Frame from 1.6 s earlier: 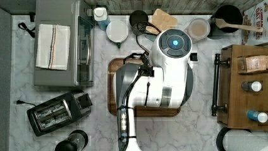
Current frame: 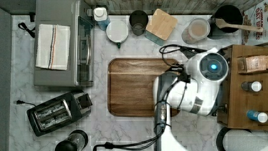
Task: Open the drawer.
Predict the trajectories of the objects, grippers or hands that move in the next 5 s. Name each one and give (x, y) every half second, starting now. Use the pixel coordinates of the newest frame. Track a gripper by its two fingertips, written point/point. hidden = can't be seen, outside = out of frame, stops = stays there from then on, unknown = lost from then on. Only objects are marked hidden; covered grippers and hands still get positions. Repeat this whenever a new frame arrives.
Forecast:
wooden drawer with black handle: (242, 86) (242, 86) (242, 86) (242, 86) (242, 86) (242, 86) (242, 86) (239, 86) (234, 86) (221, 85) (209, 84)
gripper: (198, 72)/(178, 68) (224, 81)/(204, 75) (237, 86)/(217, 81) (236, 83)/(216, 81) (233, 77)/(213, 75) (225, 84)/(207, 79) (219, 85)/(201, 82) (218, 85)/(201, 82) (210, 84)/(194, 81) (201, 81)/(185, 76) (181, 79)/(164, 76)

